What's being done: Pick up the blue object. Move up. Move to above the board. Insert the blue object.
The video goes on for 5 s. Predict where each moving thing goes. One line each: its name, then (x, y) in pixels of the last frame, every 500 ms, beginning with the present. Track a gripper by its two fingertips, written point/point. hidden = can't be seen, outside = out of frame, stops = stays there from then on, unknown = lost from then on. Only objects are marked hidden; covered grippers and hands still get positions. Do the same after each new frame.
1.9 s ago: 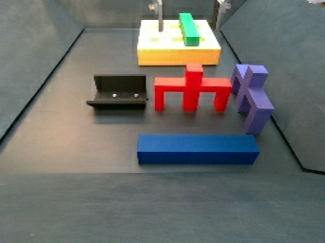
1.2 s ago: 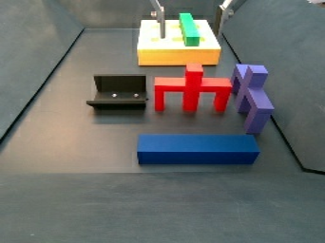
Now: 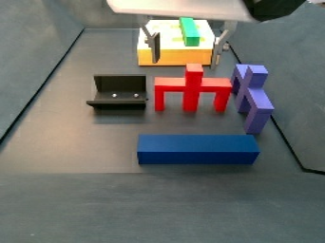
gripper: (157, 59)/(209, 65) (163, 59)/(207, 73) (171, 65)/(208, 86) (180, 74)/(204, 101) (185, 90)/(198, 123) (184, 108)/(195, 142) (184, 119)/(194, 152) (185, 127)/(194, 162) (185, 124)/(191, 160) (187, 125)/(193, 160) (189, 134)/(192, 150)

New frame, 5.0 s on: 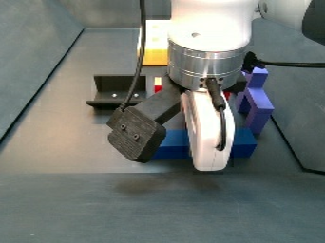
blue rectangular bar: (197, 144) (197, 142) (194, 136) (192, 130) (199, 98) (213, 30) hidden hidden hidden hidden hidden
gripper: (189, 134)/(192, 150) (189, 132)/(192, 148) (186, 127)/(189, 142) (186, 124)/(188, 139) (189, 95)/(193, 110) (205, 1)/(212, 12) outside outside outside outside outside

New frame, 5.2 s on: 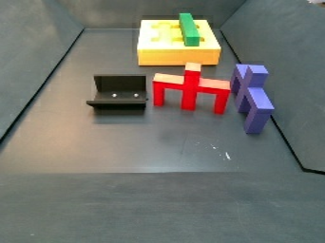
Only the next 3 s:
blue rectangular bar: hidden hidden hidden (165, 6) (165, 16) (165, 26) (165, 30)
gripper: outside outside outside (156, 5)/(169, 6) (157, 21)/(170, 21) (158, 27)/(170, 27) (157, 29)/(169, 29)

